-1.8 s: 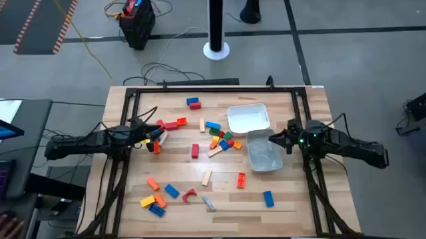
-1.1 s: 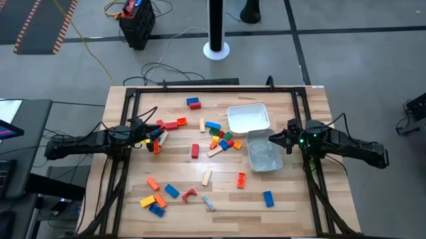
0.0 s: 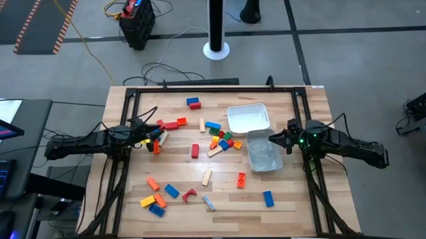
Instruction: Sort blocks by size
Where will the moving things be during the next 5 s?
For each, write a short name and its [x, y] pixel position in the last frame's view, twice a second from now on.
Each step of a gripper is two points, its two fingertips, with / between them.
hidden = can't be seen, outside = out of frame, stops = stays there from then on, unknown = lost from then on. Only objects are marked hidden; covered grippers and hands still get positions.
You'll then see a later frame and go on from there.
robot's left gripper: [161, 127]/[164, 131] [161, 127]/[164, 131] [162, 126]/[164, 130] [161, 126]/[164, 130] [161, 127]/[164, 130] [166, 144]/[163, 150] [165, 143]/[162, 147] [172, 137]/[171, 142] [182, 143]/[183, 149] [188, 136]/[189, 143] [186, 142]/[187, 149]
robot's right gripper: [268, 139]/[269, 137] [268, 139]/[269, 137] [268, 139]/[269, 137] [268, 139]/[269, 137] [268, 137]/[268, 135] [263, 141]/[262, 137] [241, 168]/[241, 163] [224, 175]/[225, 166] [238, 188]/[238, 178] [246, 194]/[243, 183] [251, 200]/[254, 188]

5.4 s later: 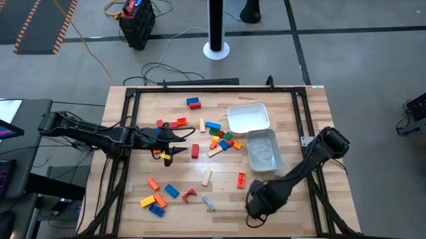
long blue brick: hidden hidden hidden hidden hidden [260, 184] hidden hidden [260, 151] stops
robot's left gripper: [186, 141]/[187, 148] [186, 141]/[187, 149] [185, 142]/[186, 149] [183, 144]/[184, 152] [183, 144]/[184, 151] [190, 141]/[190, 149] [189, 148]/[189, 156] [188, 150]/[188, 158] stops
robot's right gripper: [267, 207]/[274, 196] [270, 210]/[280, 202] [266, 200]/[276, 194] [264, 197]/[274, 191] [267, 196]/[272, 192] [259, 169]/[264, 164] [255, 155]/[264, 145] [239, 182]/[243, 169] [247, 189]/[247, 176] [242, 183]/[239, 170] [234, 185]/[229, 173]

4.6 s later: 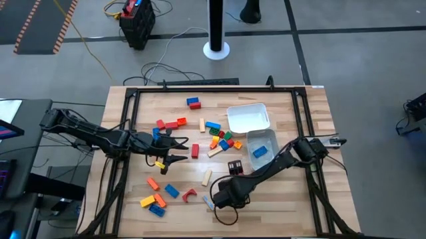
robot's left gripper: [188, 150]/[188, 158] [187, 151]/[187, 159] [187, 152]/[186, 160] [186, 152]/[186, 160] [186, 153]/[186, 160] [186, 153]/[186, 160] [185, 154]/[184, 161] [182, 163]/[181, 170] [182, 158]/[182, 166] stops
robot's right gripper: [239, 184]/[236, 172] [235, 187]/[230, 175] [241, 186]/[236, 174] [244, 181]/[239, 171] [243, 178]/[240, 173] [243, 163]/[242, 156] [257, 156]/[259, 147] [244, 160]/[248, 150] [233, 147]/[238, 138] [235, 150]/[239, 142] [235, 149]/[239, 141]

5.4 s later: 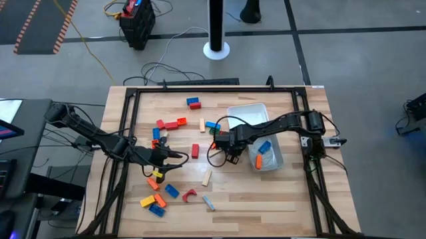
robot's left gripper: [182, 158]/[182, 166] [182, 158]/[182, 166] [182, 158]/[182, 166] [181, 161]/[180, 169] [180, 163]/[180, 171] [180, 163]/[180, 171] [181, 162]/[180, 170] [181, 162]/[180, 170] [181, 162]/[180, 170] [183, 155]/[185, 161] [193, 146]/[197, 153]
robot's right gripper: [236, 149]/[238, 144] [237, 149]/[237, 149] [237, 149]/[237, 148] [235, 152]/[240, 142] [236, 153]/[243, 142] [235, 153]/[240, 145] [236, 152]/[238, 147] [234, 131]/[238, 125] [237, 123]/[243, 115] [220, 151]/[224, 141] [222, 167]/[226, 156]

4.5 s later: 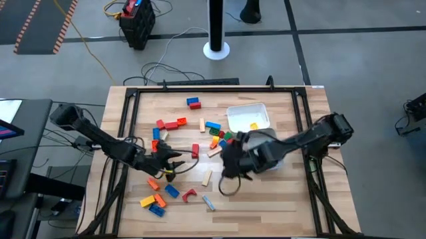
long red brick: [195, 151] [197, 149] [199, 148] [200, 147] [201, 148] [203, 149] [211, 150] [235, 149] [251, 150] [258, 153] hidden
robot's left gripper: [183, 155]/[186, 161] [193, 146]/[197, 152] [193, 146]/[199, 154] [194, 145]/[199, 153] [199, 143]/[202, 152] [203, 145]/[204, 151] [213, 147]/[214, 153] [239, 145]/[240, 151] [262, 146]/[263, 152] [256, 142]/[257, 153] [212, 143]/[213, 153]
robot's right gripper: [220, 153]/[224, 143] [223, 166]/[226, 156] [223, 165]/[227, 155] [223, 164]/[227, 154] [223, 165]/[227, 155] [224, 166]/[228, 156] [236, 167]/[240, 157] [250, 172]/[253, 161] [262, 162]/[268, 152] [263, 163]/[269, 153] [256, 163]/[262, 154]

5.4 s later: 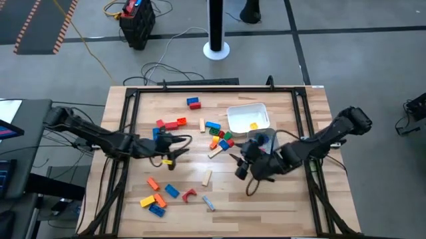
plain wooden plank: [215, 151] [215, 151] hidden hidden hidden [215, 153] [215, 156] [216, 158] [219, 163] stops
robot's left gripper: [184, 140]/[187, 149] [177, 137]/[180, 146] [176, 138]/[179, 146] stops
robot's right gripper: [229, 153]/[235, 144] [214, 147]/[218, 138] [208, 143]/[212, 135] [210, 145]/[214, 137] [213, 149]/[216, 141] [213, 151]/[216, 143] [214, 152]/[215, 145] [215, 149]/[215, 147] [213, 151]/[213, 147] [203, 151]/[204, 141] [206, 149]/[207, 140]

